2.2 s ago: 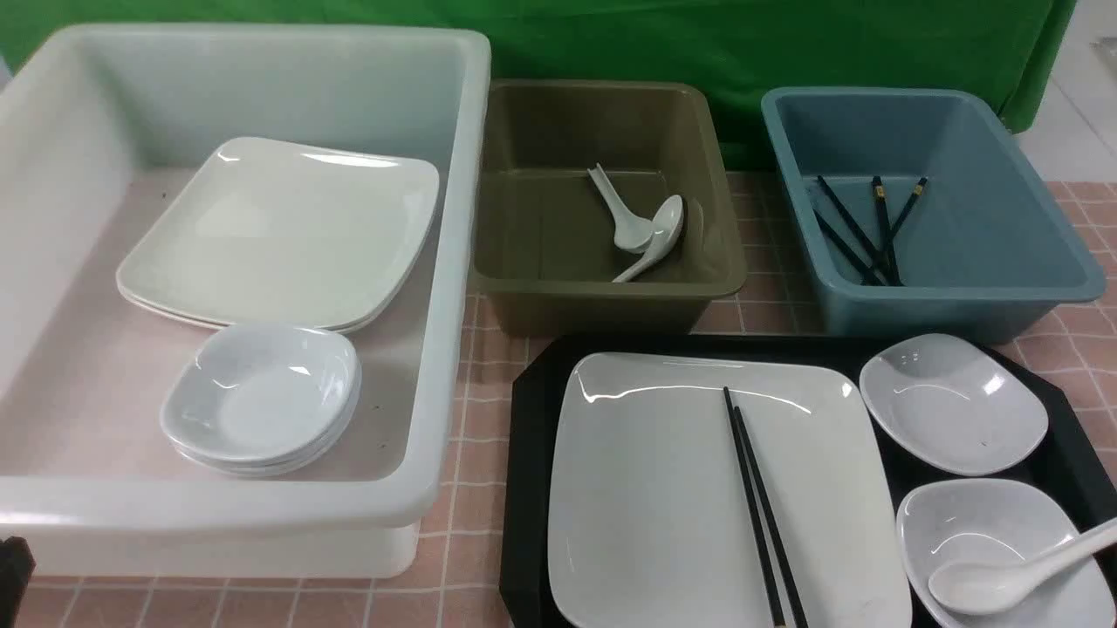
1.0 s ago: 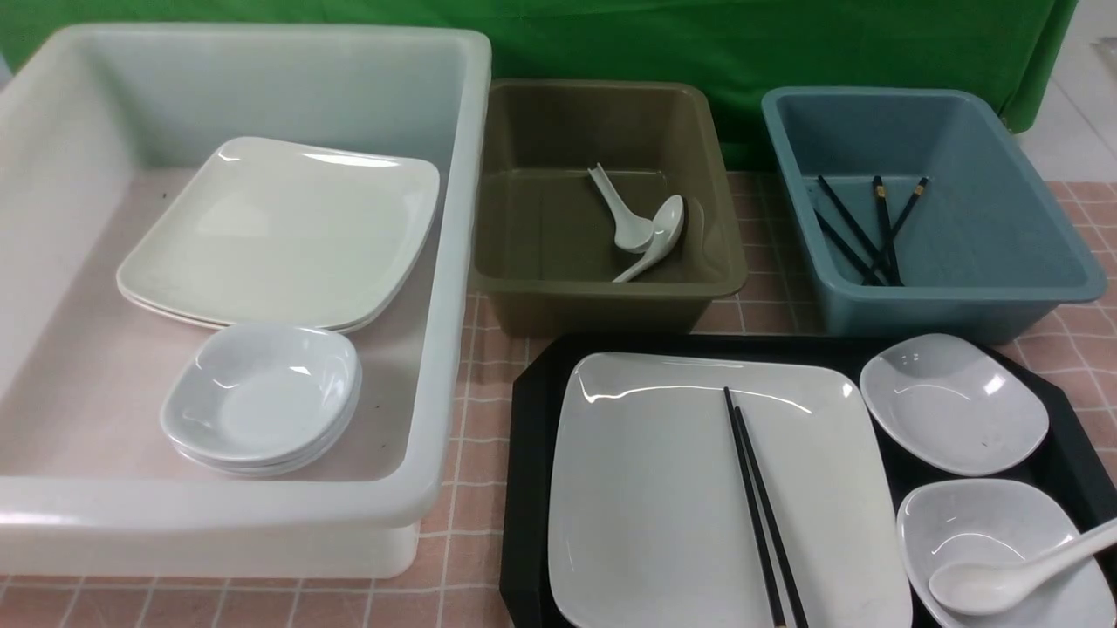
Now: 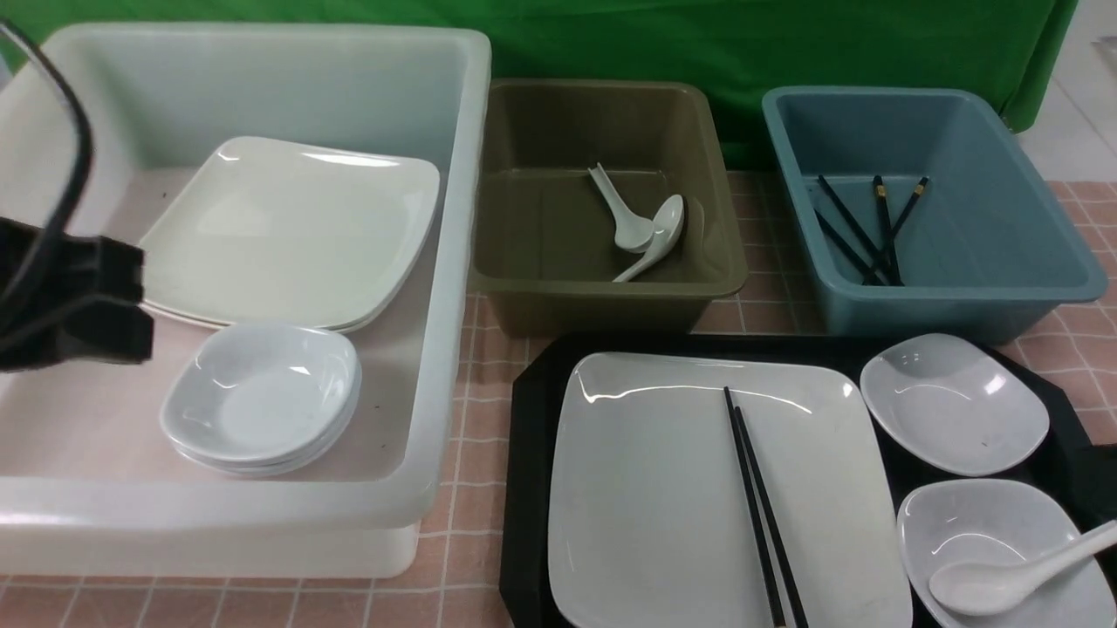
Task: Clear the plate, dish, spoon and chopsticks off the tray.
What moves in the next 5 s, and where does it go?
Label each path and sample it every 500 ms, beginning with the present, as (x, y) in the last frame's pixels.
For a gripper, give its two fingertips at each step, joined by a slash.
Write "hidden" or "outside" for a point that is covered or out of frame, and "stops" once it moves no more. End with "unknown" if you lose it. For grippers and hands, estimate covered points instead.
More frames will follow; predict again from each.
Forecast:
white soup spoon: (1016, 574) (1016, 574) (1016, 574) (1016, 574) (1025, 579) (1057, 585) (1037, 520) (884, 277) (713, 184) (606, 213) (570, 210)
robot's left gripper: (133, 331)/(137, 330) (467, 478)/(467, 478) (592, 532)/(592, 532) (574, 520)/(574, 520) (551, 518)/(552, 519) (553, 501)/(554, 502) (572, 478)/(573, 479) (560, 166)/(561, 167) (372, 159)/(374, 160) (393, 234)/(394, 235) (538, 431)/(539, 433)
robot's right gripper: (1099, 463)/(1104, 463) (1100, 497)/(1107, 496) outside (1089, 523)/outside (1077, 511)/outside (1094, 519)/(1115, 531) (1095, 450)/(1110, 458) (952, 134)/(963, 143) (687, 44)/(697, 50) (661, 117)/(689, 130) (804, 397)/(829, 390)

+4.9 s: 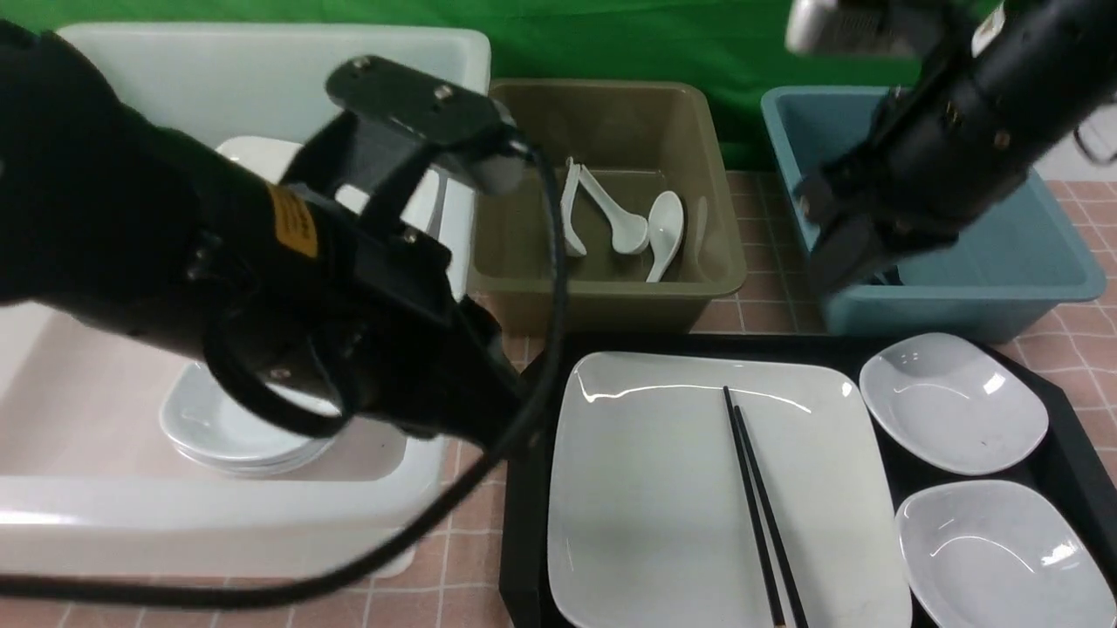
pair of black chopsticks: (764, 515) (764, 515) (760, 516) (761, 475) (857, 257) (932, 136) (905, 228) stops
small white dish: (1005, 560) (1005, 560) (1005, 560) (1005, 560) (1005, 560) (1005, 560) (1005, 560) (1005, 560) (1005, 560) (1009, 561) (1026, 530)
robot's left gripper: (506, 385)/(507, 386) (534, 552)/(536, 554) (553, 525)/(554, 526) (561, 513)/(562, 514) (685, 136)/(687, 136) (682, 229)/(683, 230) (663, 285)/(665, 286) (630, 400)/(631, 401) (677, 504)/(678, 505) (690, 485)/(691, 486) (692, 479)/(693, 481)
robot's right gripper: (811, 273)/(819, 271) (771, 554)/(847, 528) (735, 598)/(805, 574) (763, 580)/(785, 571) (854, 162)/(879, 160) (928, 126)/(949, 127) (931, 201)/(973, 204) (1003, 303)/(1008, 301) outside/(1012, 618) outside/(991, 616) outside/(995, 610)

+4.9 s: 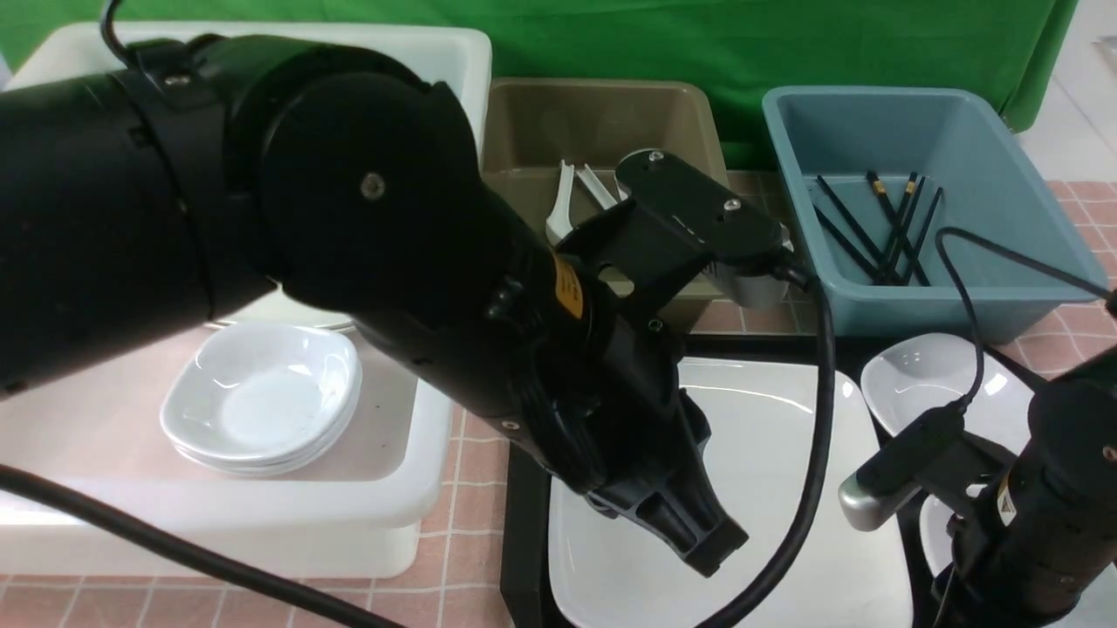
small white dish: (1025, 563) (1033, 394) (560, 187) (232, 238) (245, 326) (253, 379) stops
small white dish: (955, 405) (955, 405) (955, 405) (955, 405) (955, 405) (955, 405) (955, 405) (955, 405) (974, 410) (969, 354) (489, 206)
robot's left gripper: (690, 483)/(691, 484) (608, 336)/(609, 337) (98, 118)/(100, 118) outside outside (158, 200)/(159, 200) (643, 406)/(644, 407) (674, 462)/(675, 463) (674, 462)/(675, 463) (669, 354)/(671, 355) (163, 77)/(165, 77)
robot's right gripper: outside/(984, 613) (1014, 419)/(1024, 411) (530, 160)/(539, 152) (198, 306)/(207, 297) (232, 362)/(262, 325) (487, 225)/(498, 208) (935, 374)/(950, 363) (919, 462)/(964, 422) (919, 468)/(939, 448) (930, 359)/(939, 352) (473, 227)/(482, 218)

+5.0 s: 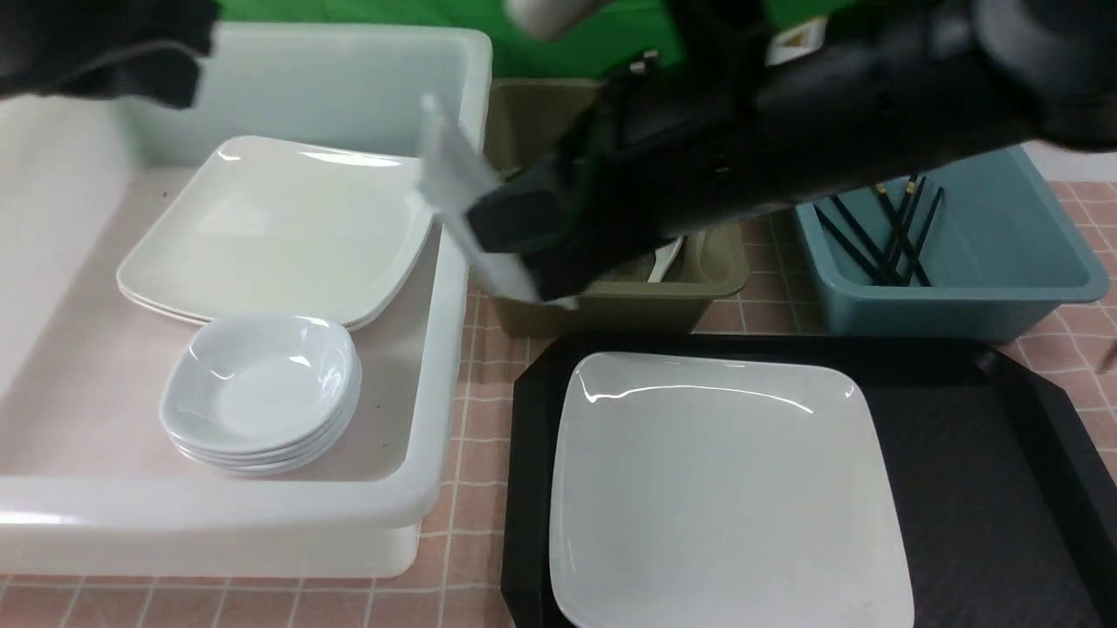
small white dish: (489, 206) (362, 289) (236, 372) (248, 375) stops
large white square plate: (726, 497) (726, 497) (726, 497) (726, 497) (726, 497) (725, 498) (722, 498) (721, 502) (755, 456) (762, 319) (568, 63)
robot's left gripper: (163, 77)/(165, 77) outside outside (92, 199)/(94, 199) (447, 294)/(448, 295) (465, 327)/(467, 328) (466, 325)/(468, 325) (468, 331)/(470, 332) (443, 317)/(444, 317) (234, 199)/(235, 200) outside
robot's right gripper: (473, 227)/(482, 218) (209, 316)/(218, 307) (214, 378)/(246, 344) (392, 225)/(403, 214) (956, 203)/(960, 201) (856, 390)/(918, 392) (803, 402)/(859, 401) (818, 404)/(845, 402) (872, 320)/(882, 318) (924, 106)/(935, 104) outside

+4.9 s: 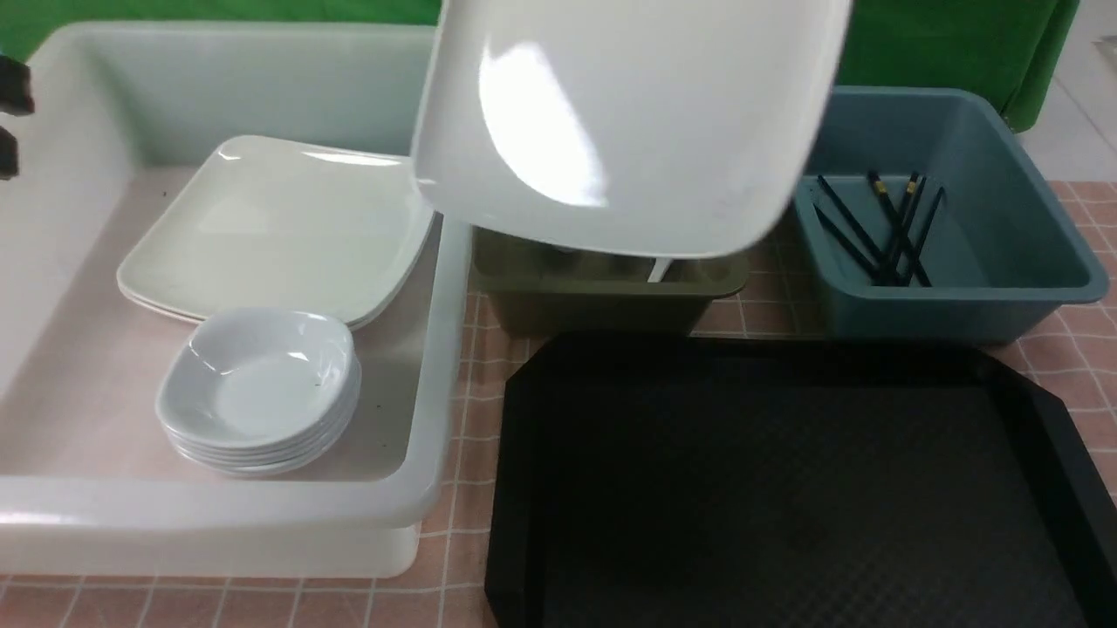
large white square plate: (635, 68) (300, 42) (258, 102) (273, 137) (317, 170) (309, 182) (285, 218) (276, 232) stops
robot's left gripper: outside outside outside outside outside outside outside (81, 288)/(83, 288) (167, 367)/(169, 367) (106, 252)/(108, 252) (144, 265)/(145, 266)
robot's right gripper: outside outside outside (395, 8)/(406, 8) (384, 18)/(405, 17) (370, 12)/(420, 10) outside outside (944, 23)/(948, 22) (944, 23)/(949, 22) outside

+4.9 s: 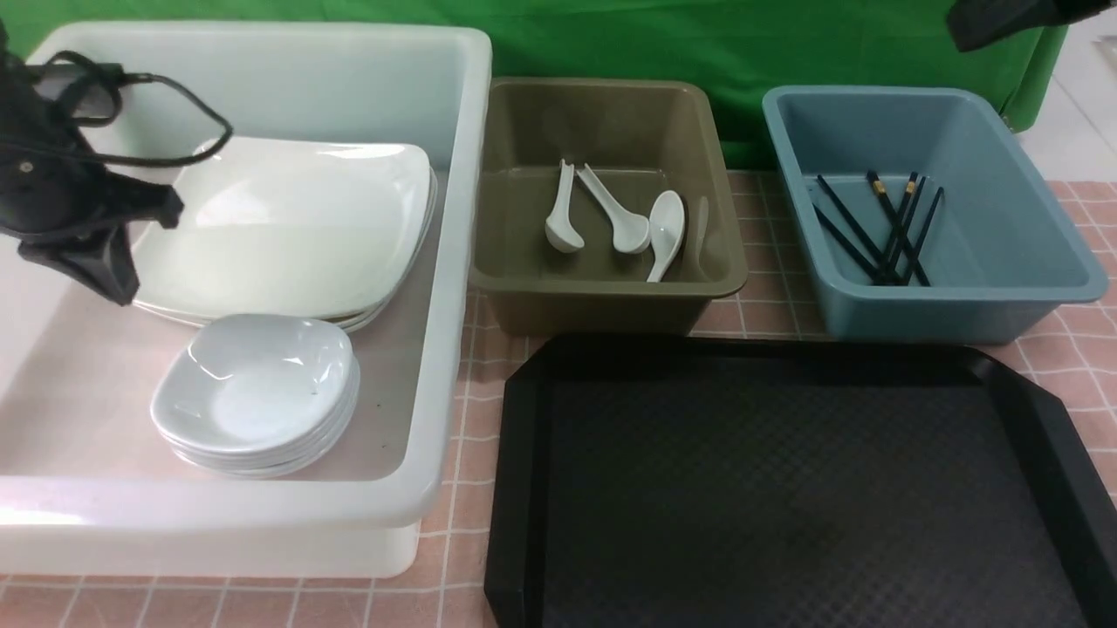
robot's left gripper: (129, 286)/(131, 286) (152, 70)/(153, 71) outside outside outside outside outside stops
robot's right gripper: (968, 20)/(973, 18) outside outside outside outside outside outside outside outside outside outside

